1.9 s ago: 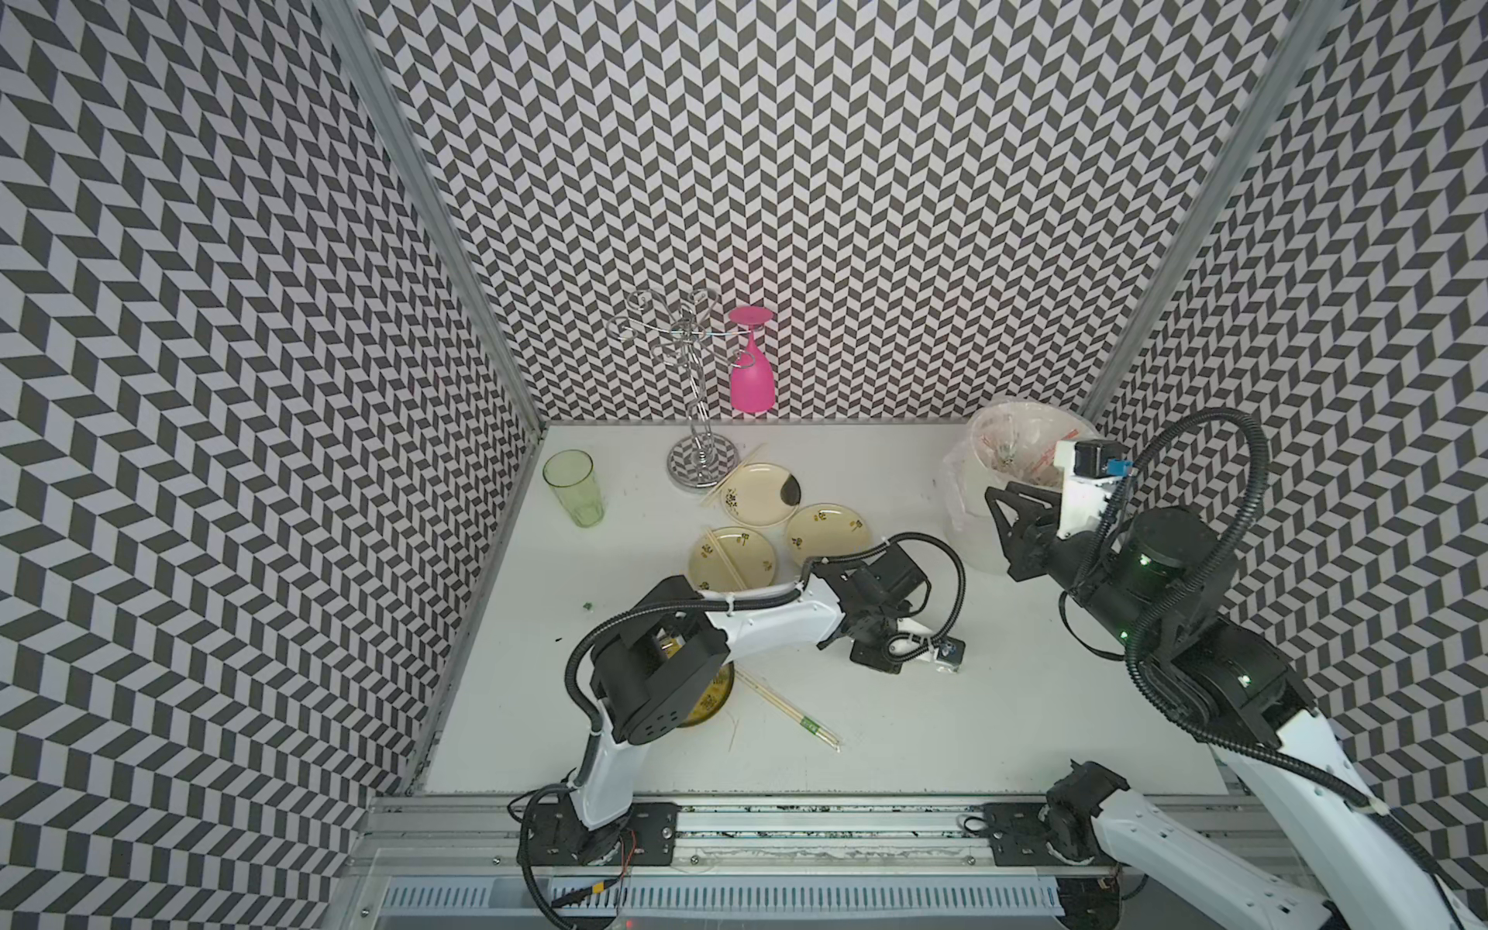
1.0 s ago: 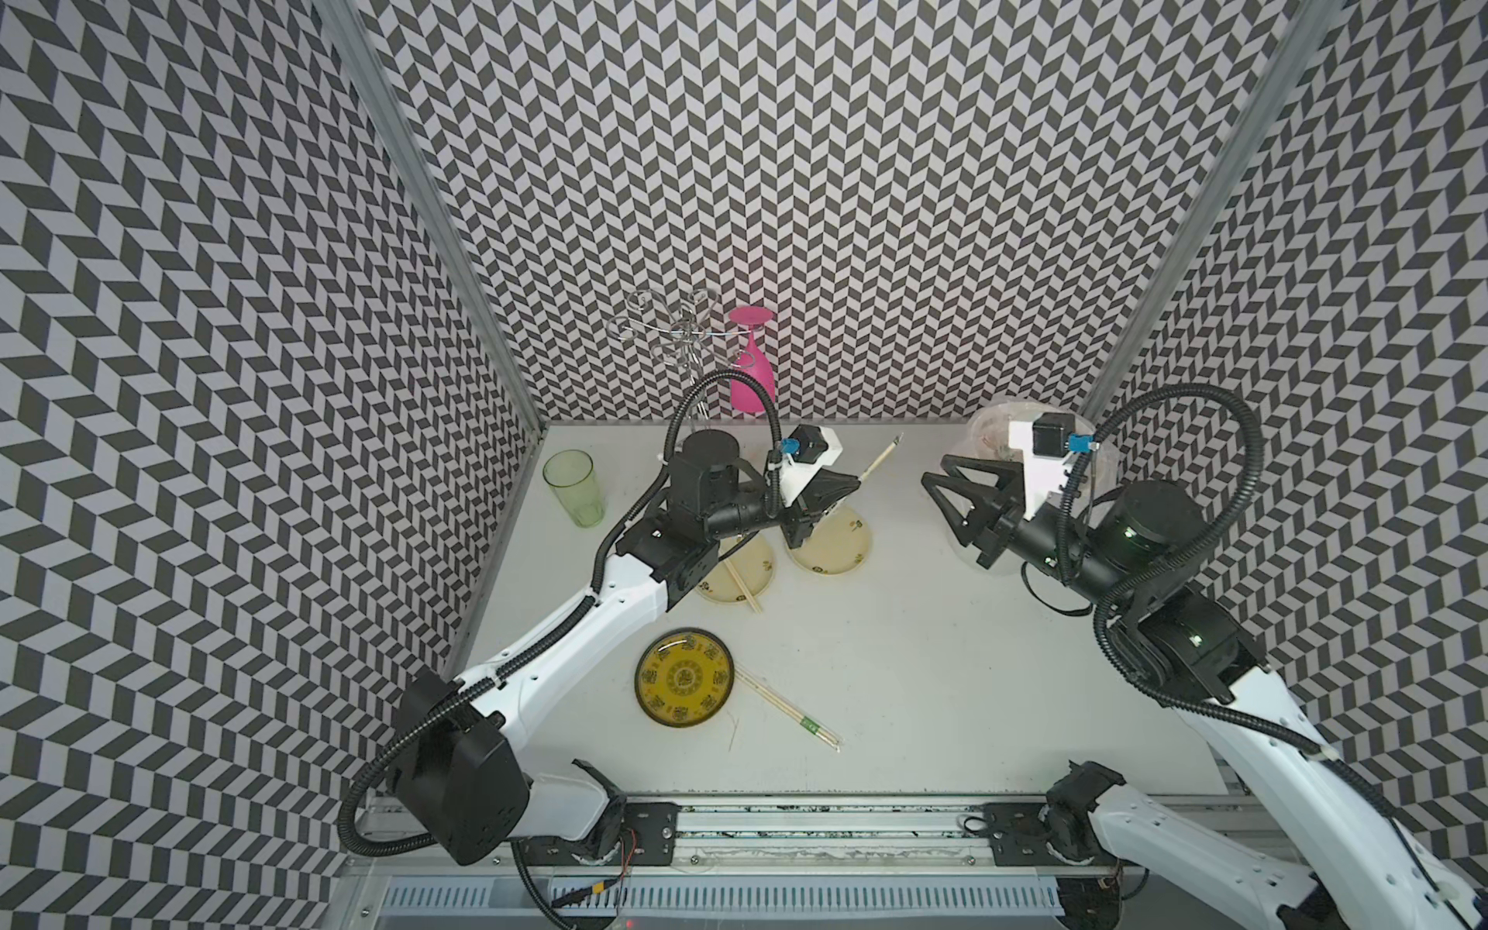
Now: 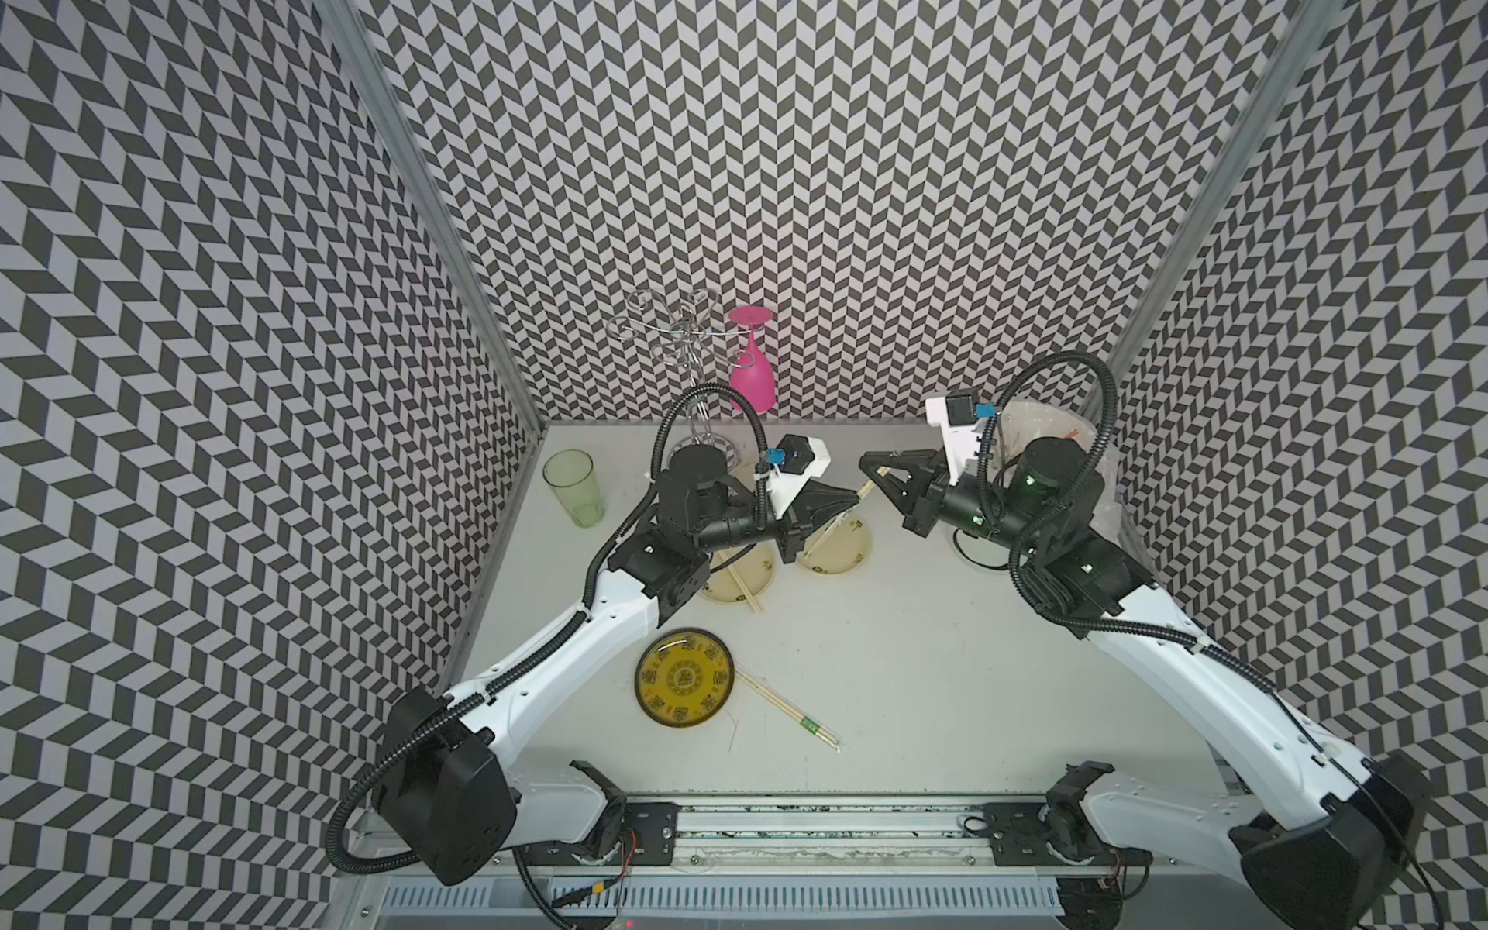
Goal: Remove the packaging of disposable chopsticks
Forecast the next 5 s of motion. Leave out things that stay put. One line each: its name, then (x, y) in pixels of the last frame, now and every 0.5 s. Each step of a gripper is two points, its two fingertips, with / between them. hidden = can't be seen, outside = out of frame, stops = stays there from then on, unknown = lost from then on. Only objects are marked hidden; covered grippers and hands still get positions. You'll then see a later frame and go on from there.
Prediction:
wooden chopsticks: (844, 511) (942, 430) (921, 462) (908, 485) (868, 425) (814, 428) (814, 494) (813, 532) (806, 552) (793, 559) (811, 525)
clear printed chopstick wrapper: (844, 511) (942, 430) (918, 462) (903, 485) (865, 425) (814, 428) (814, 494) (813, 532) (806, 552) (793, 559) (811, 525)
left gripper: (858, 498)/(856, 493) (825, 488)/(804, 449) (825, 497)/(826, 456) (832, 494)/(840, 466) (799, 430)/(797, 422) (773, 431)/(771, 424) (782, 495)/(780, 488) (784, 532)/(783, 525) (785, 550)/(784, 545) (784, 563)/(772, 543) (780, 539)/(762, 480)
right gripper: (860, 465)/(865, 456) (1014, 414)/(1021, 400) (1002, 450)/(1010, 436) (988, 478)/(997, 463) (970, 499)/(999, 453) (886, 550)/(926, 482) (839, 574)/(874, 511) (814, 581)/(843, 529) (807, 581)/(830, 544) (805, 587)/(817, 571) (814, 568)/(821, 558)

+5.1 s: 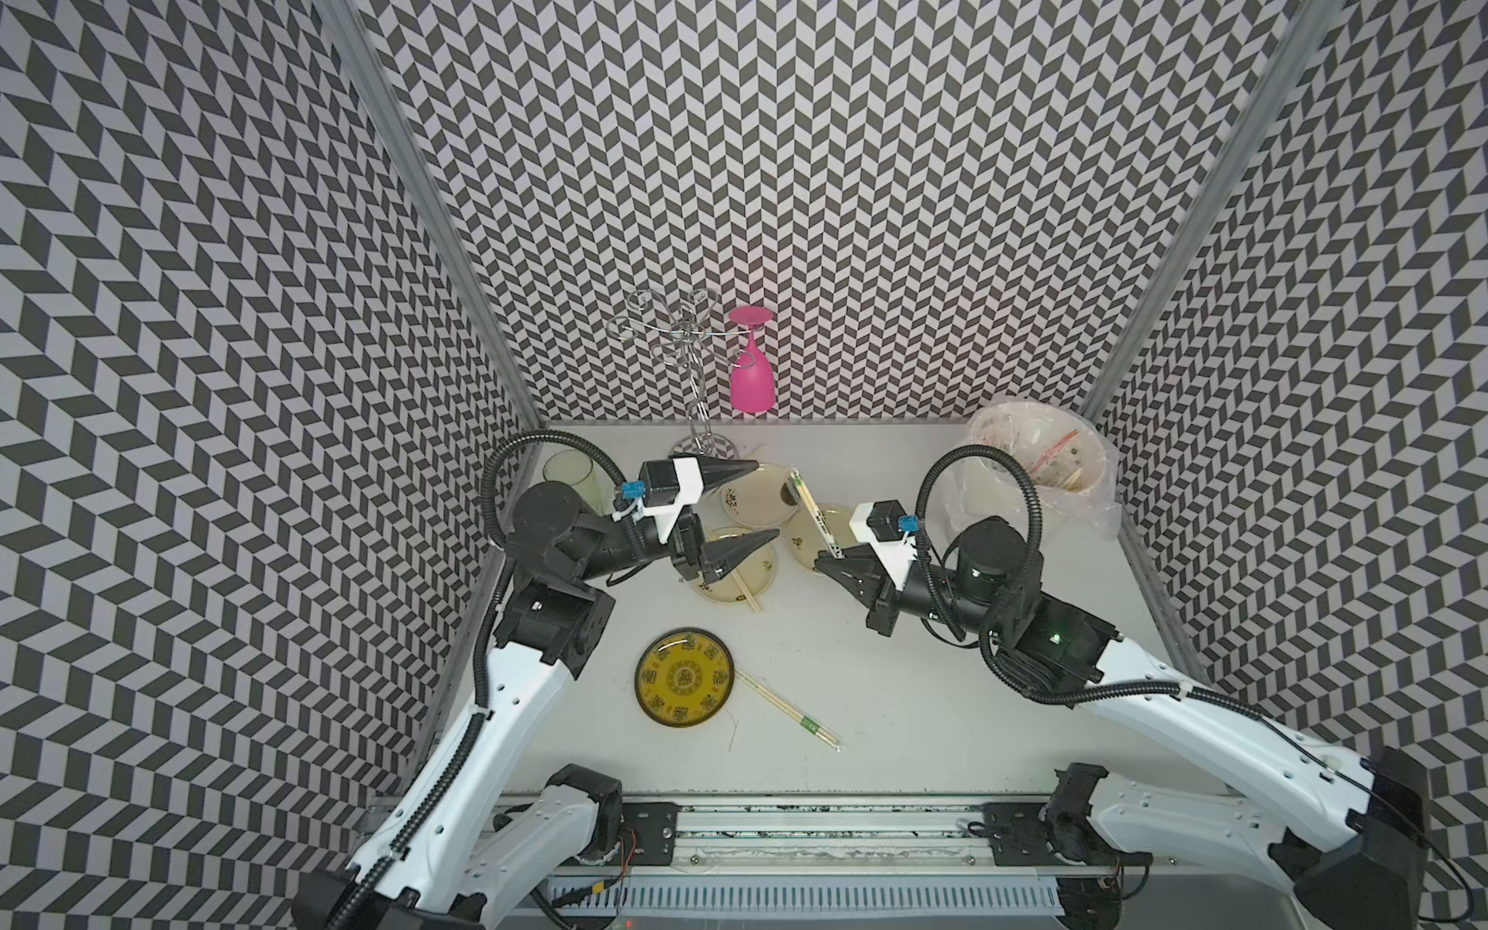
wooden chopsticks: (816, 516) (804, 523) (793, 520) (783, 507) (781, 500) (796, 487) (858, 395) (876, 411) (832, 478) (800, 502) (790, 505)
clear printed chopstick wrapper: (816, 516) (804, 523) (794, 522) (785, 513) (787, 520) (803, 510) (846, 462) (854, 489) (831, 553) (812, 573) (804, 574)
left gripper: (779, 532)/(760, 465) (781, 510)/(770, 465) (778, 485)/(772, 460) (770, 447)/(767, 437) (771, 426)/(769, 422) (787, 415)/(783, 410) (840, 479)/(838, 474) (815, 516)/(786, 458) (818, 531)/(800, 478) (815, 527)/(810, 502) (808, 514)/(808, 505)
right gripper: (816, 563)/(823, 553) (804, 567)/(811, 558) (793, 568)/(800, 559) (776, 564)/(783, 555) (765, 558)/(772, 549) (780, 541)/(785, 534) (822, 448)/(829, 439) (839, 467)/(846, 457) (821, 531)/(828, 522) (792, 554)/(801, 543) (782, 563)/(808, 531)

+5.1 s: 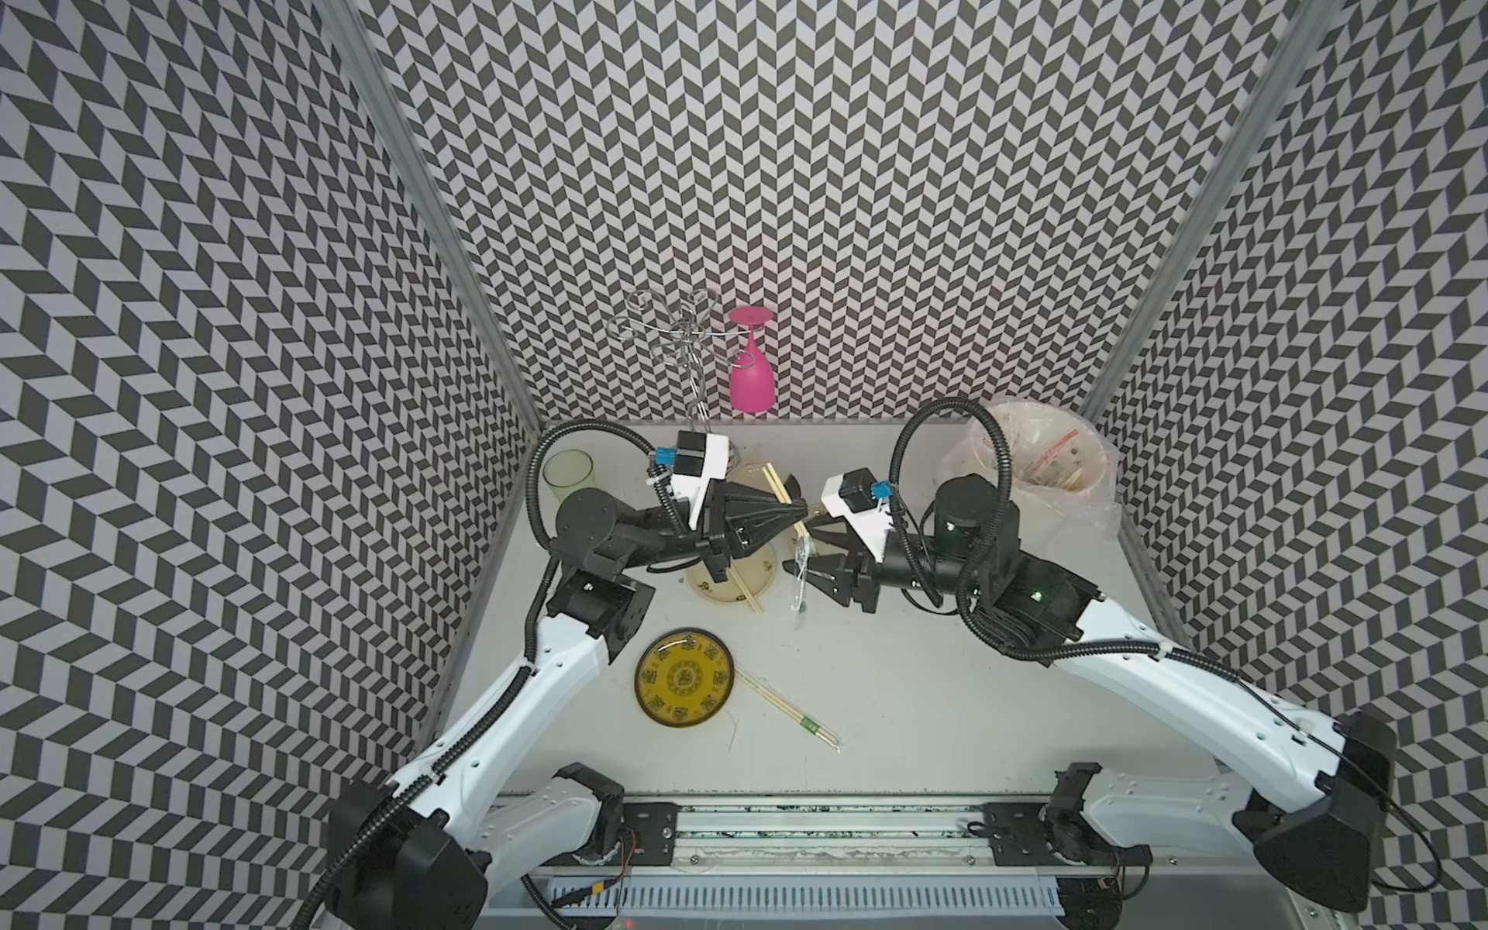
wooden chopsticks: (788, 505) (753, 477) (749, 472) (745, 472) (744, 472) (744, 472) (746, 474) (746, 474) (755, 477) (773, 490) (783, 503)
clear printed chopstick wrapper: (802, 574) (779, 528) (777, 514) (801, 514) (892, 465) (1025, 384) hidden hidden hidden hidden hidden
left gripper: (807, 511)/(807, 505) (760, 463)/(758, 456) (758, 458)/(753, 451) (753, 461)/(748, 454) (752, 462)/(747, 455) (753, 460)/(749, 453) (753, 463)/(749, 456) (753, 463)/(749, 456) (762, 464)/(758, 457) (783, 481)/(781, 474) (795, 507)/(787, 487)
right gripper: (781, 565)/(811, 528) (795, 544)/(816, 507) (777, 542)/(793, 521) (816, 525)/(824, 514) (904, 477)/(909, 469) (1023, 407)/(1030, 398) (1037, 460)/(1049, 430) (1035, 460)/(1037, 425) (958, 477)/(963, 445) (820, 521)/(834, 487) (782, 543)/(793, 518)

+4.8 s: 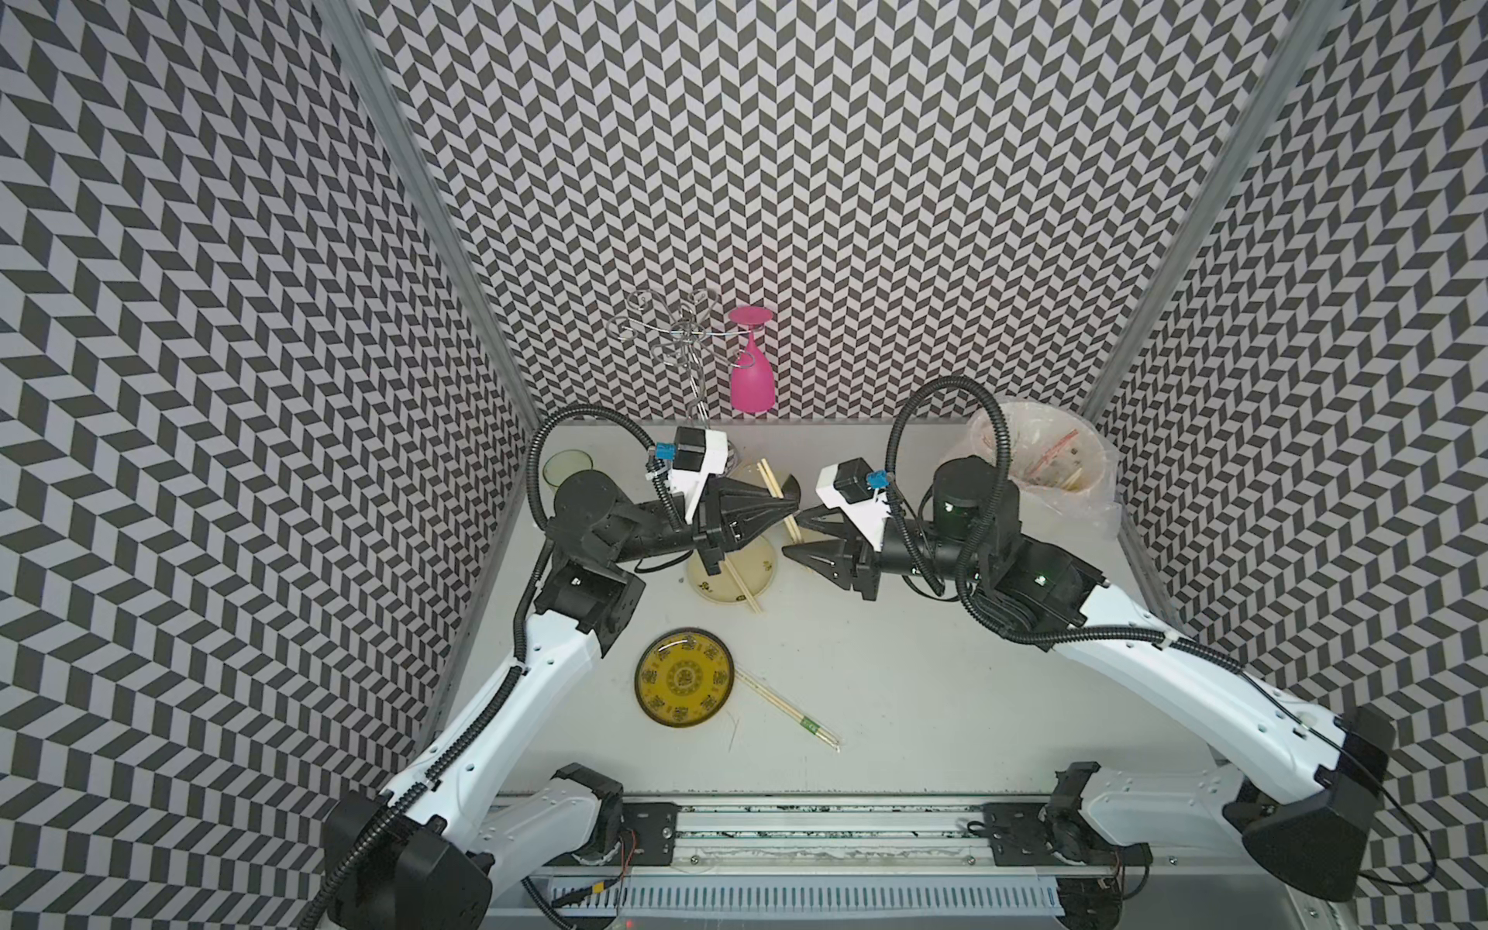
wooden chopsticks: (781, 502) (787, 504) (810, 491) (813, 511) (828, 539) (832, 544) stops
left gripper: (797, 505)/(795, 498) (790, 510)/(775, 470) (759, 472)/(724, 434) (743, 455)/(700, 421) (737, 446)/(698, 421) (777, 477)/(765, 463) (823, 516)/(814, 507) (827, 526)/(818, 517) stops
right gripper: (781, 549)/(795, 516) (783, 534)/(790, 520) (801, 510)/(807, 502) (803, 528)/(810, 521) (816, 553)/(823, 546) (823, 551)/(830, 544) (823, 556)/(830, 549) (824, 556)/(831, 549) (826, 556)/(832, 548) stops

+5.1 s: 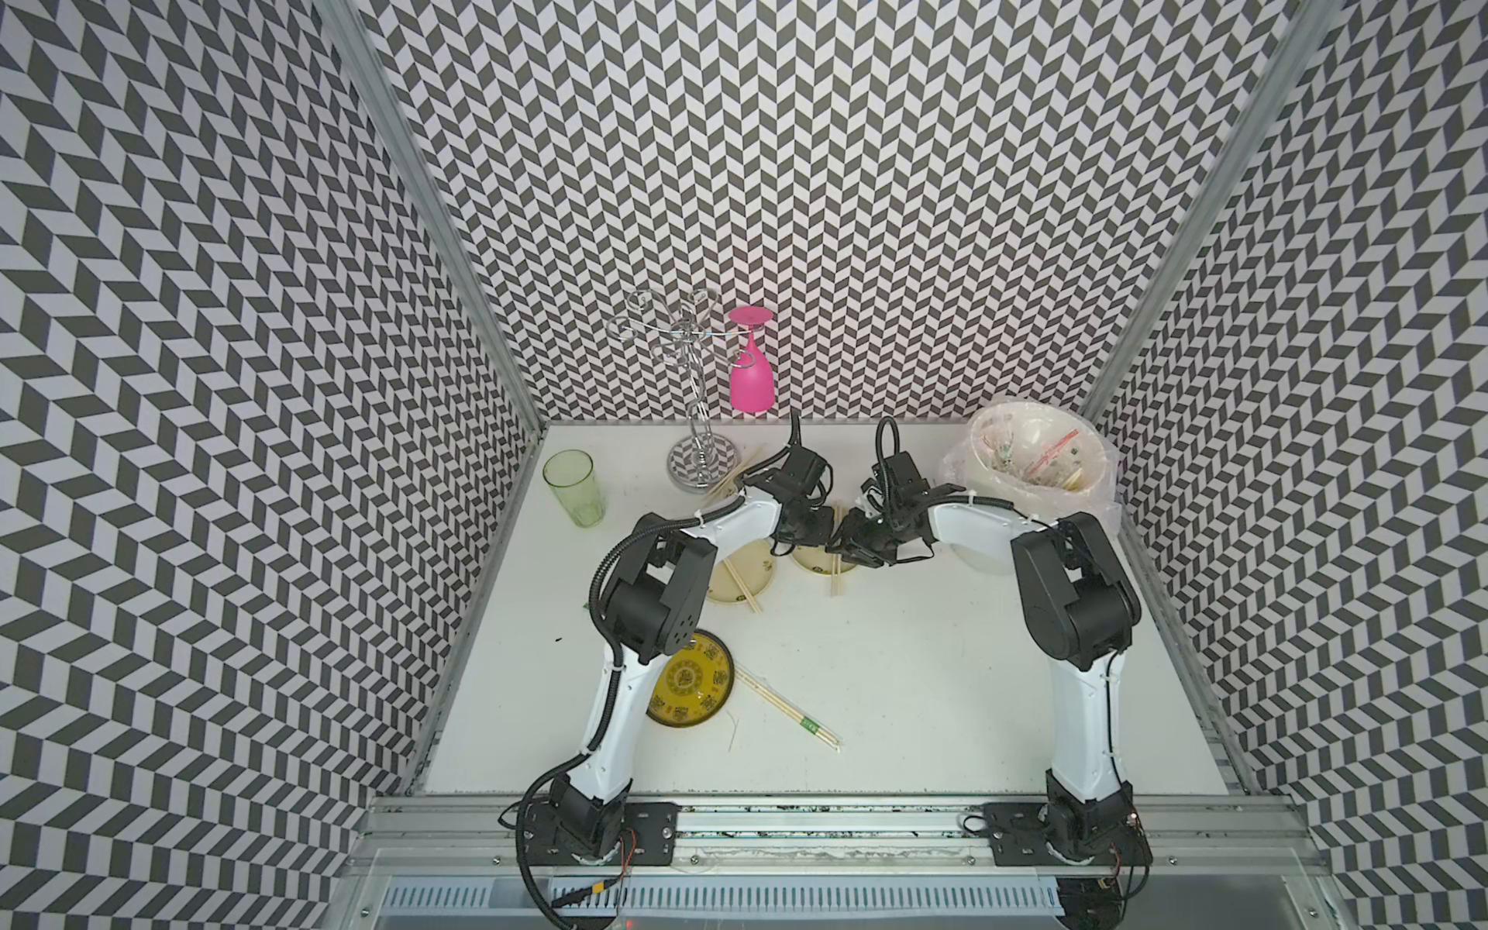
left gripper: (830, 537)/(821, 528) (828, 530)/(818, 521) (807, 513)/(796, 500) (756, 539)/(745, 509) (756, 650)/(742, 596) (764, 733)/(778, 702) (782, 737)/(798, 707) (787, 741)/(805, 709) (792, 744)/(811, 712) (797, 745)/(815, 716) (802, 742)/(812, 726)
right gripper: (839, 558)/(828, 544) (844, 551)/(830, 537) (851, 520)/(848, 507) (869, 498)/(890, 482) (893, 517)/(912, 503) (898, 525)/(914, 511) (904, 518)/(923, 504) stops

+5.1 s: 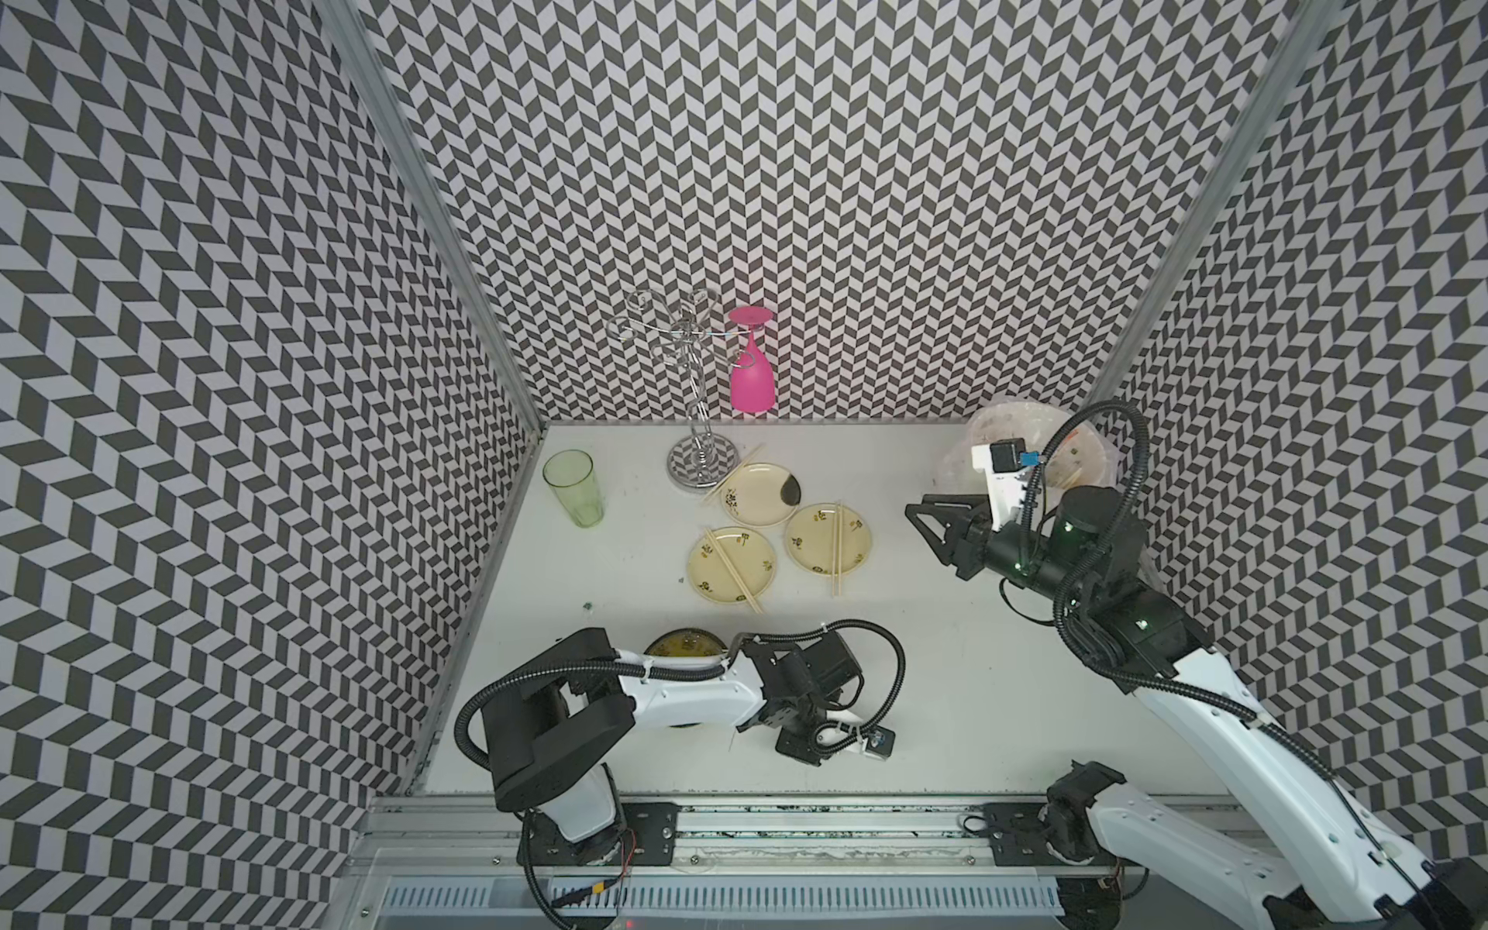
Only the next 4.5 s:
wrapped chopsticks with green label: hidden hidden hidden hidden hidden (784, 506) (781, 510) (782, 520) (781, 538) (779, 544)
left gripper: (802, 742)/(811, 728) (806, 738)/(813, 729) (817, 724)/(824, 715) (834, 617)/(836, 609) (819, 468)/(814, 460) (783, 446)/(778, 438) (779, 455)/(774, 448) (792, 466)/(788, 459) (800, 478)/(797, 471) (800, 479)/(797, 472)
right gripper: (904, 507)/(921, 495) (903, 506)/(921, 494) (905, 503)/(923, 492) (904, 493)/(922, 481) (865, 513)/(881, 488) (795, 560)/(814, 524) (764, 557)/(791, 526) (764, 539)/(791, 511) (771, 523)/(791, 507) (772, 521)/(786, 509)

